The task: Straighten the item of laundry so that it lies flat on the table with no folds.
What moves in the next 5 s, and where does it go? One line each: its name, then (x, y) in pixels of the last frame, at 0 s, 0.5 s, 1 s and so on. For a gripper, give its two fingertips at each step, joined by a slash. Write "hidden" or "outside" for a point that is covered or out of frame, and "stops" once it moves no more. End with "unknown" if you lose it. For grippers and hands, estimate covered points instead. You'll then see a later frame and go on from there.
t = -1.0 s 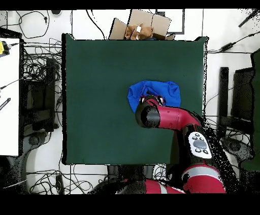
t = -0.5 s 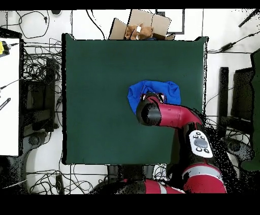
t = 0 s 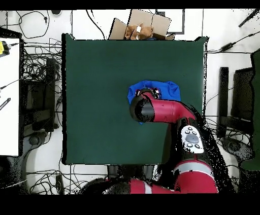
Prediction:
gripper: (146, 89)/(154, 88) (136, 87)/(144, 86) (138, 88)/(146, 86) (144, 94)/(152, 93) (149, 101)/(156, 100) (146, 102)/(154, 102) (145, 101)/(153, 101) (144, 102)/(152, 101) (140, 103)/(148, 102) stops

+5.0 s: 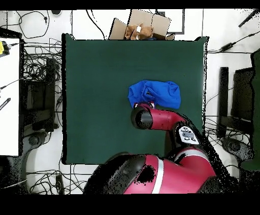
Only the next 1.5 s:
gripper: (143, 103)/(148, 102) (146, 101)/(146, 101) (146, 101)/(146, 101) (142, 98)/(142, 98)

